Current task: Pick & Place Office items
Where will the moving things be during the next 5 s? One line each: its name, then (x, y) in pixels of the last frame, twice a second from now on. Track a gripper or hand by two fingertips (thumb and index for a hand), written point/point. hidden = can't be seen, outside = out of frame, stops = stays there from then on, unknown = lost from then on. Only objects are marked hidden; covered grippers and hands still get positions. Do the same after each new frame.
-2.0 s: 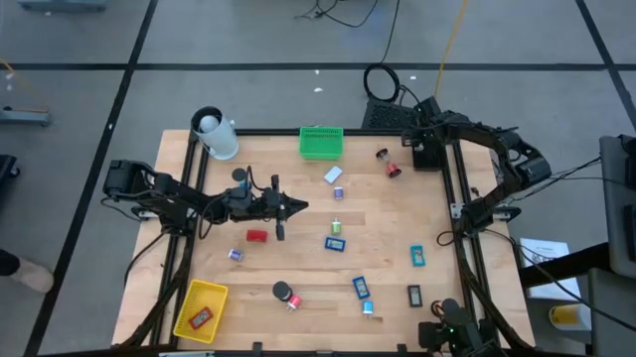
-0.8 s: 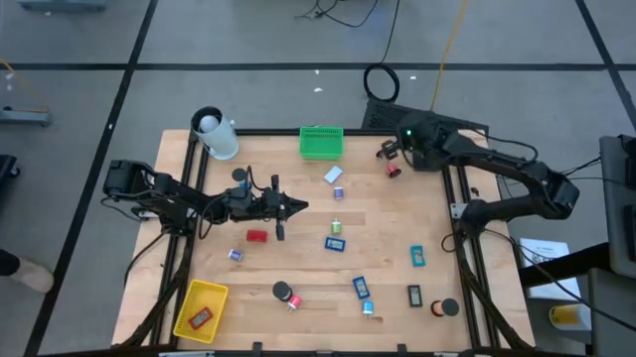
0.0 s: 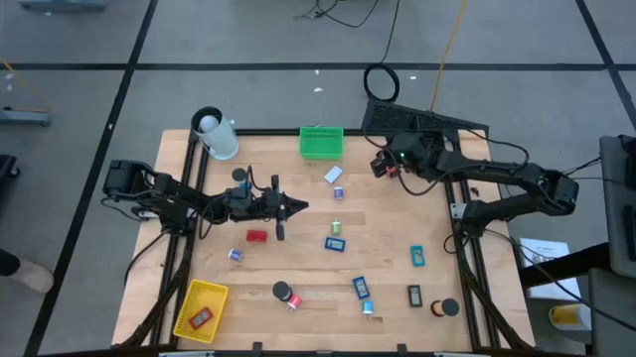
robot's right gripper: (382, 147)/(382, 147) (378, 161)/(378, 161) (371, 181)/(371, 181) (370, 196)/(371, 195) (370, 210)/(370, 209) (368, 221)/(368, 221) (364, 227)/(367, 223) (352, 238)/(358, 226) (347, 242)/(353, 227) (341, 241)/(347, 226) (339, 245)/(346, 228)

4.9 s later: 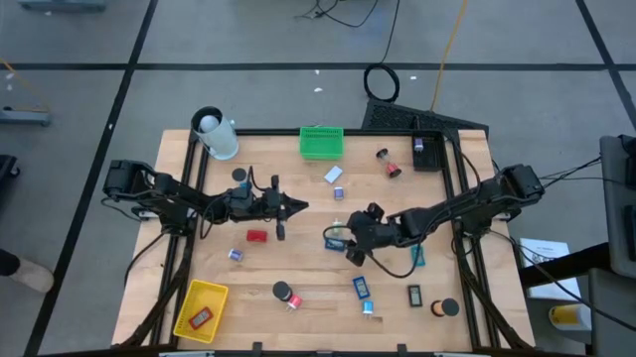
robot's right gripper: (341, 242)/(348, 226) (338, 253)/(344, 236) (337, 258)/(341, 241) (339, 256)/(342, 245) (346, 252)/(351, 237) (386, 253)/(388, 250) (431, 282)/(433, 281) (447, 305)/(466, 300) (441, 309)/(465, 303) (441, 312)/(463, 305) (443, 315)/(456, 311)

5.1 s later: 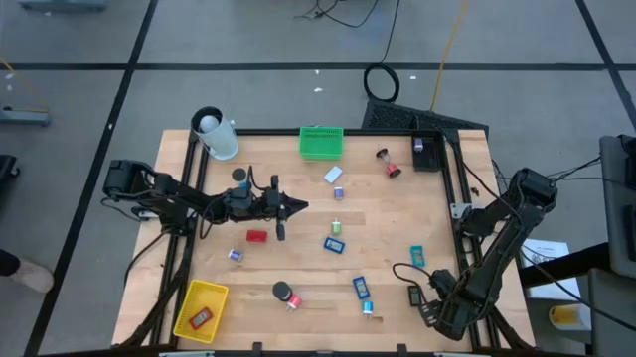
robot's right gripper: (444, 316)/(456, 311) (442, 316)/(454, 311) (433, 307)/(445, 300) (403, 271)/(412, 263) (386, 229)/(394, 221) (366, 201)/(372, 192) (364, 200)/(368, 190) stops

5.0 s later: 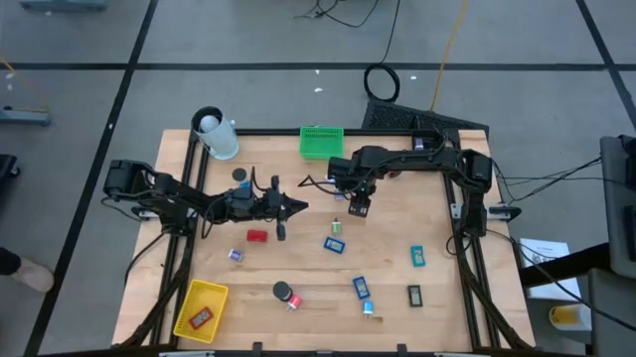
hand (passer-by) on the left: outside outside outside (112, 136)/(107, 147) (171, 85)/(166, 95) (218, 45)/(213, 54) outside outside outside (571, 8)/(567, 18) (600, 14)/(592, 23)
robot's right gripper: (362, 203)/(365, 191) (359, 202)/(362, 190) (359, 203)/(362, 190) (357, 204)/(362, 188) (359, 198)/(365, 180) (364, 183)/(372, 167) (371, 182)/(371, 181) (368, 172)/(368, 172) (370, 176)/(372, 175) (365, 191)/(372, 183) (356, 196)/(368, 179)

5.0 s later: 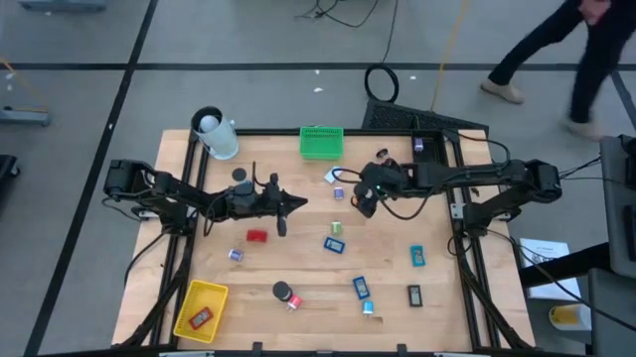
orange hourglass with black caps: (359, 195) (359, 195) (358, 195) (358, 195) (356, 194) (354, 193) (354, 192) (353, 192) (353, 192) (353, 192) (354, 180)
robot's right gripper: (356, 196)/(368, 179) (355, 197)/(365, 180) (354, 201)/(361, 185) (356, 199)/(362, 188) (357, 194)/(360, 188) (357, 194)/(360, 189) (355, 197)/(361, 186) (349, 198)/(358, 182) (345, 195)/(351, 183) (346, 194)/(351, 184) (350, 180)/(357, 170)

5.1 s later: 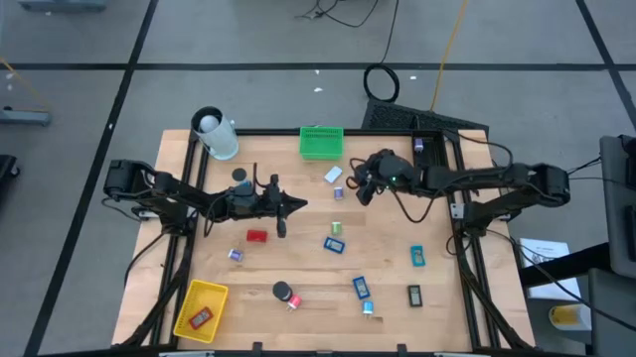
orange hourglass with black caps: (355, 178) (346, 148) (331, 136) stops
robot's left gripper: (308, 203)/(308, 203) (304, 188)/(304, 188) (292, 180)/(292, 180) (291, 180)/(291, 180) (291, 181)/(291, 181) (291, 180)/(291, 181) (291, 180)/(291, 181) (291, 181)/(291, 181) (291, 182)/(291, 182) (292, 183)/(292, 184) (297, 195)/(297, 196)
robot's right gripper: (351, 175)/(358, 166) (344, 138)/(352, 131) (323, 134)/(331, 127) (325, 132)/(333, 124) (325, 133)/(332, 126) (326, 134)/(334, 126) (327, 134)/(334, 126) (327, 135)/(335, 126) (323, 127)/(335, 116) (332, 137)/(339, 127) (365, 175)/(365, 175)

